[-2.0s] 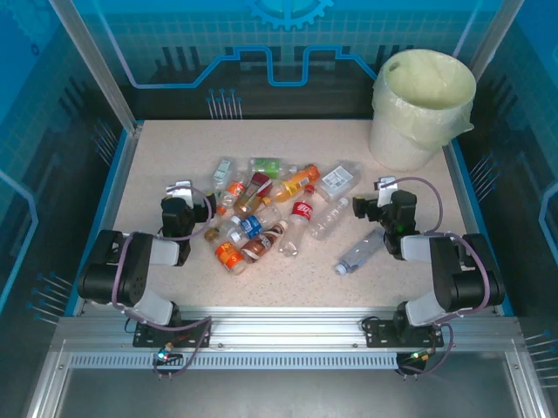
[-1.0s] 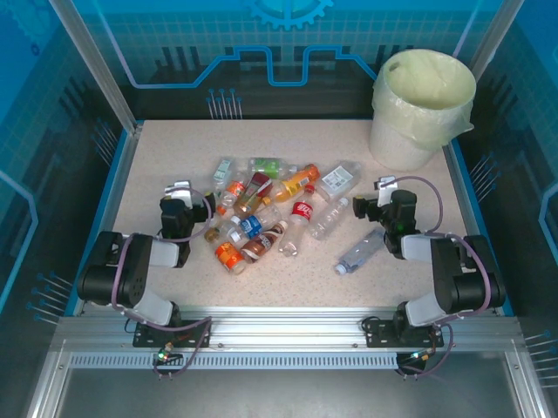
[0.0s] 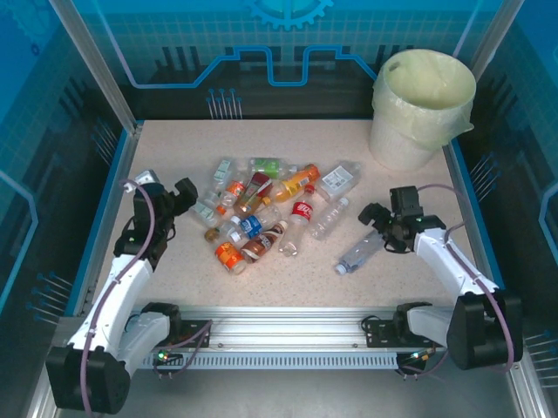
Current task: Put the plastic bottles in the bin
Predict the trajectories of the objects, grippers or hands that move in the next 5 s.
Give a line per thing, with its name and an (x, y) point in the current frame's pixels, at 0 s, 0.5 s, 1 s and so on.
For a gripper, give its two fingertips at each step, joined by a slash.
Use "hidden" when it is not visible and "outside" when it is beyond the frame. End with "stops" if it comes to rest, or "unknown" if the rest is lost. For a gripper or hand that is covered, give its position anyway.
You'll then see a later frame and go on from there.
blue-tinted clear bottle: (361, 251) (362, 257) (358, 230) (363, 138) (400, 71) hidden (398, 80) hidden hidden hidden hidden
robot's left gripper: (157, 201)/(185, 184) (168, 213)/(191, 194) (176, 211)/(197, 192) (187, 199)/(204, 180) (188, 197)/(204, 179) (187, 198)/(203, 179) (187, 200)/(203, 181) (187, 200)/(203, 181) (188, 205)/(204, 185) (193, 235)/(212, 213) (204, 249)/(222, 230)
robot's right gripper: (366, 218)/(390, 237) (366, 238)/(384, 258) (366, 225)/(378, 236) (362, 118)/(375, 125) (421, 36)/(438, 44) (411, 40)/(431, 45) (400, 41)/(421, 45) (382, 69)/(403, 73) (375, 69)/(401, 76) (381, 62)/(413, 70) (367, 100)/(400, 102)

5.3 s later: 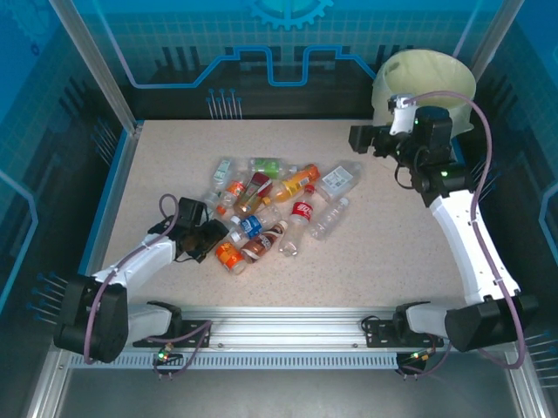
orange-label NFC bottle: (227, 253) (225, 256) (227, 241) (245, 201) (275, 159) (276, 155) (290, 146) (341, 110) (401, 67) (423, 58) (418, 80)
robot's left gripper: (209, 250)/(223, 235) (213, 255)/(225, 243) (213, 242)/(223, 231) (237, 176)/(246, 169) (271, 139)/(278, 138) (273, 135)/(278, 135) (266, 142)/(278, 138) (218, 176)/(238, 164) (198, 197)/(220, 181) (191, 214)/(211, 194) (187, 224)/(206, 202)
robot's right gripper: (354, 128)/(386, 126) (344, 137)/(372, 136) (327, 143)/(354, 138) (298, 166)/(322, 157) (274, 182)/(290, 170) (266, 171)/(275, 166) (274, 166)/(285, 161) (334, 124)/(347, 126) (385, 77)/(399, 85) (406, 69)/(421, 78) (405, 85)/(423, 91)

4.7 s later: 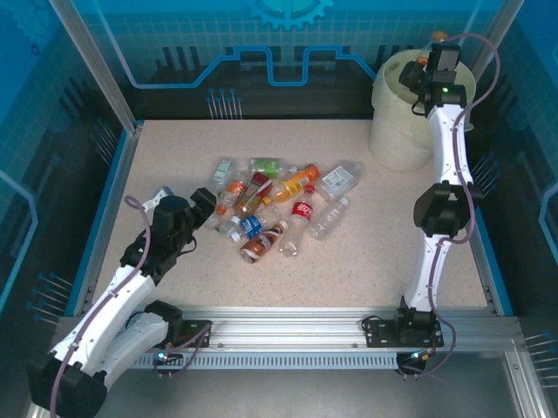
orange-label NFC bottle: (425, 61) (413, 93) hidden hidden hidden hidden hidden hidden hidden hidden hidden
pale-label bottle with white cap: (208, 216) (208, 216) (208, 216) (208, 216) (208, 216) (208, 216) (208, 216) (210, 216) (223, 194) (263, 175) (282, 170)
robot's left gripper: (187, 218)/(207, 196) (189, 227)/(209, 204) (190, 228)/(210, 205) (187, 227)/(207, 204) (181, 218)/(202, 196) (185, 212)/(207, 192) (191, 214)/(206, 201) (190, 209)/(202, 198) (208, 179)/(219, 171) (250, 159)/(261, 155) (268, 154)/(278, 152)
robot's right gripper: (408, 73)/(424, 81) (405, 85)/(426, 91) (405, 85)/(429, 92) (404, 72)/(433, 79) (378, 108)/(413, 111) (374, 150)/(406, 156) (374, 151)/(406, 157) (373, 152)/(404, 158) (344, 157)/(373, 159) (310, 172)/(335, 171) (274, 184)/(295, 176)

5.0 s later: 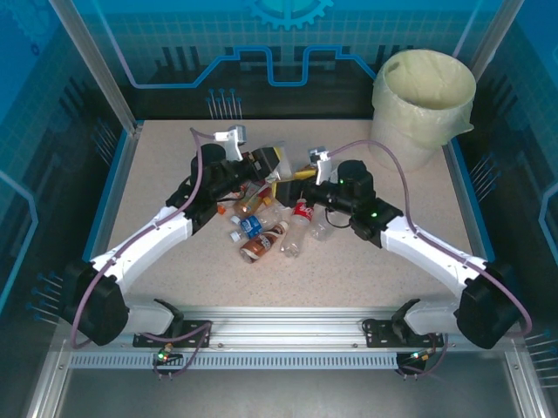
pale-label bottle with white cap: (282, 170) (283, 167) (287, 166) (311, 154) (335, 143) (365, 121) (401, 91) (421, 76) hidden hidden hidden
robot's left gripper: (268, 154)/(278, 152) (270, 152)/(279, 149) (271, 153)/(281, 150) (267, 157)/(286, 149) (217, 156)/(241, 144) (203, 174)/(230, 163) (194, 183)/(222, 171) (194, 191)/(220, 177) (197, 194)/(223, 179) stops
robot's right gripper: (274, 184)/(295, 176) (268, 176)/(285, 170) (271, 176)/(285, 171) (275, 180)/(290, 174) (309, 163)/(325, 160) (355, 99)/(374, 100) (402, 60)/(421, 64) (421, 72)/(440, 79) (427, 77)/(444, 85) (408, 84)/(425, 91) (420, 92)/(438, 101)

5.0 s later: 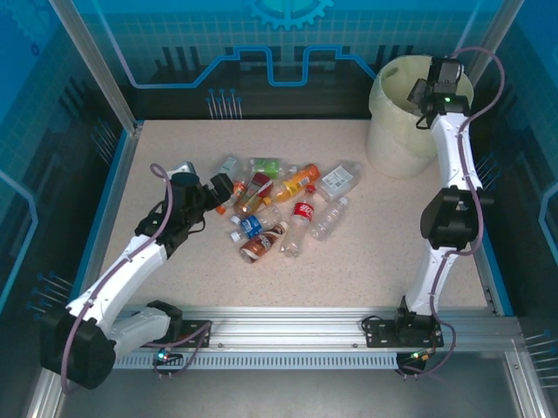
clear unlabelled bottle: (328, 219) (328, 219) (328, 219) (328, 219) (328, 219) (328, 219) (328, 219) (332, 219) (343, 207) (362, 170) (386, 133)
robot's left gripper: (199, 196)/(224, 181) (199, 199)/(224, 184) (198, 200)/(223, 184) (197, 204)/(221, 188) (197, 206)/(220, 188) (196, 209)/(218, 191) (197, 210)/(219, 192) (220, 203)/(244, 193) (228, 198)/(253, 191) (221, 197)/(248, 188) (216, 195)/(243, 186)
robot's right gripper: (420, 92)/(438, 101) (425, 91)/(449, 102) (416, 76)/(447, 87) (378, 100)/(412, 107) (346, 185)/(372, 200) (324, 204)/(346, 224) (320, 211)/(338, 227) (320, 216)/(335, 226) (327, 209)/(343, 216) (340, 186)/(357, 190) (375, 134)/(393, 138)

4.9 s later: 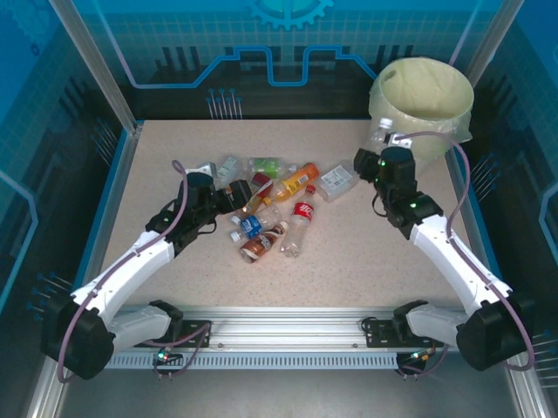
clear unlabelled bottle: (373, 148) (420, 90) (461, 87) hidden hidden hidden hidden hidden hidden hidden hidden
robot's left gripper: (218, 196)/(245, 187) (214, 195)/(241, 186) (213, 196)/(240, 186) (215, 200)/(242, 188) (216, 202)/(242, 190) (210, 205)/(235, 190) (199, 208)/(223, 190) (196, 197)/(222, 182) (205, 177)/(231, 171) (200, 178)/(223, 170) (205, 180)/(229, 174)
robot's right gripper: (364, 152)/(381, 157) (408, 99)/(426, 104) (445, 87)/(457, 99) (455, 75)/(465, 100) (455, 78)/(467, 104) (448, 79)/(462, 104) (420, 86)/(442, 110) (388, 130)/(414, 147) (383, 143)/(410, 157) (388, 140)/(417, 153) (386, 141)/(415, 154)

